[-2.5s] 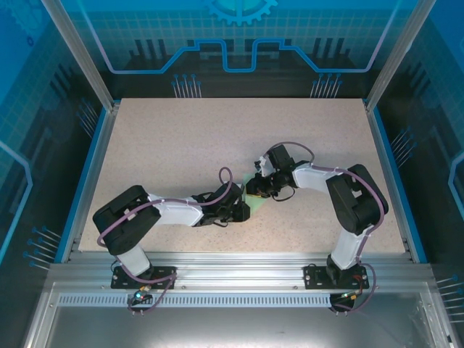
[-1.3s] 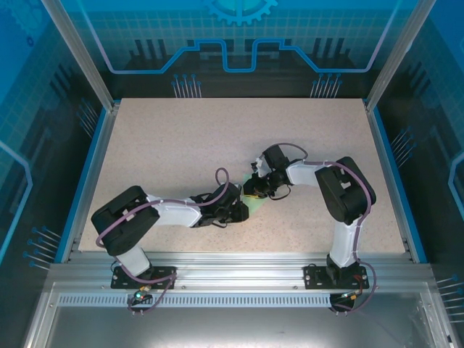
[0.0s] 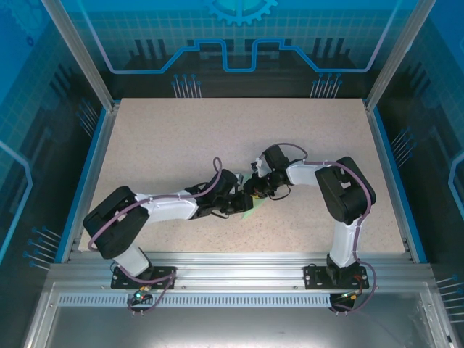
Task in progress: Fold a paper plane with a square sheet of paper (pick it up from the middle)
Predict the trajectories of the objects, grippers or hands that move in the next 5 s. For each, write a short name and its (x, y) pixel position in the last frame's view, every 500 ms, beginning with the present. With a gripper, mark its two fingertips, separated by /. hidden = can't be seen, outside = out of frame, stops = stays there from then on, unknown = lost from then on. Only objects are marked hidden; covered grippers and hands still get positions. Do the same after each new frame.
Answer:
robot's left gripper: (248, 206)/(252, 205) (249, 211)/(252, 210) (246, 214)/(250, 213) (237, 225)/(240, 225) (240, 212)/(244, 211) (246, 209)/(250, 209) stops
robot's right gripper: (243, 195)/(246, 196) (243, 195)/(246, 196) (243, 195)/(246, 196) (243, 195)/(246, 196) (243, 195)/(246, 196) (243, 195)/(246, 196) (249, 188)/(253, 189) (245, 192)/(247, 192) (247, 187)/(250, 189) (256, 165)/(259, 166) (257, 166)/(260, 168)

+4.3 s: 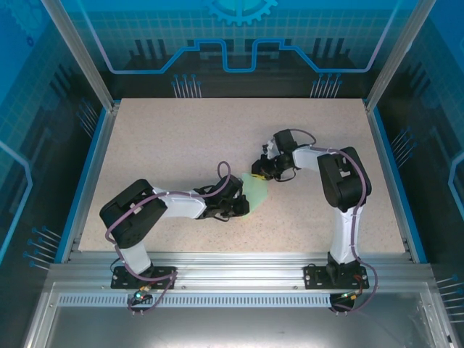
robot's left gripper: (245, 210)/(246, 210) (245, 210)/(247, 210) (245, 210)/(247, 210) (242, 217)/(244, 217) (220, 218)/(225, 217) (239, 196)/(243, 195) (248, 195)/(251, 195) (244, 201)/(247, 200) stops
robot's right gripper: (251, 174)/(254, 175) (260, 161)/(264, 163) (245, 187)/(248, 188) (247, 190)/(249, 191) (246, 189)/(249, 190) (252, 178)/(257, 180) (262, 195)/(269, 197) (260, 195)/(268, 198) (258, 194)/(265, 198) (254, 190)/(261, 194) (254, 191)/(259, 194)

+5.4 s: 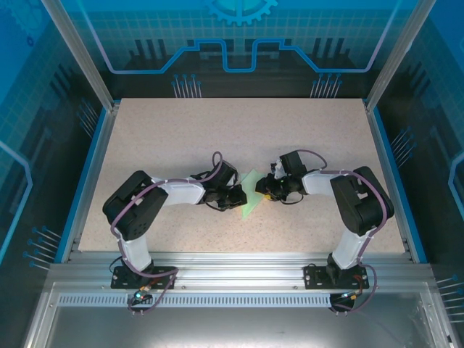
light green folded paper: (252, 192) (250, 191) (250, 190) (252, 187) (262, 183) (248, 198) (237, 205) (234, 207) (234, 207) stops
robot's left gripper: (243, 203)/(245, 203) (243, 203)/(245, 202) (242, 203)/(244, 202) (239, 201)/(241, 200) (217, 188)/(220, 187) (184, 194)/(189, 191) (179, 197)/(185, 193) (195, 203)/(202, 199) (215, 207)/(222, 205) (216, 210)/(226, 206) (216, 217)/(230, 210)
robot's right gripper: (254, 191)/(259, 194) (249, 190)/(253, 192) (247, 189)/(251, 191) (249, 189)/(250, 189) (267, 174)/(269, 173) (240, 198)/(245, 194) (223, 215)/(239, 203) (251, 203)/(253, 202) (245, 208)/(246, 208) stops

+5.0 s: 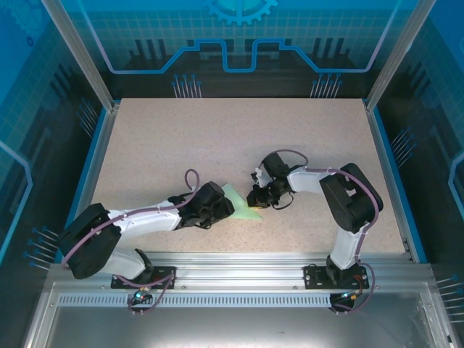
light green folded paper: (236, 204) (238, 203) (239, 201) (239, 200) (242, 199) (244, 198) (246, 198) stops
robot's left gripper: (216, 217)/(230, 210) (224, 216)/(235, 209) (228, 212)/(237, 206) (227, 209)/(238, 200) (232, 206)/(236, 203) (236, 198)/(237, 198) stops
robot's right gripper: (248, 206)/(249, 206) (248, 206)/(250, 206) (249, 206)/(250, 206) (249, 205)/(250, 206) (248, 205)/(251, 205) (252, 204)/(254, 205) (253, 199)/(258, 199) (251, 207)/(259, 203) (245, 214)/(252, 207) (248, 216)/(253, 211) (251, 214)/(254, 211)

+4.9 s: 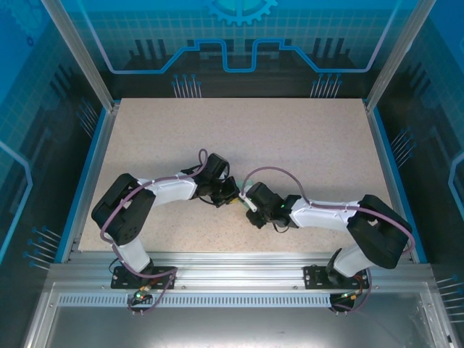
light green folded paper: (249, 198) (249, 197) (249, 196) (253, 196) (255, 195) (257, 194) (259, 194) stops
robot's left gripper: (239, 198)/(239, 198) (236, 200)/(240, 197) (229, 194)/(242, 186) (234, 196)/(241, 191) (248, 195)/(254, 190) (250, 194)/(258, 189) (253, 194)/(262, 189) stops
robot's right gripper: (251, 213)/(254, 211) (251, 213)/(252, 213) (253, 214)/(254, 214) (257, 210)/(257, 210) (258, 208)/(258, 209) (259, 208)/(259, 208) (260, 205)/(261, 206) (261, 204)/(264, 205) (265, 207)/(268, 208) stops

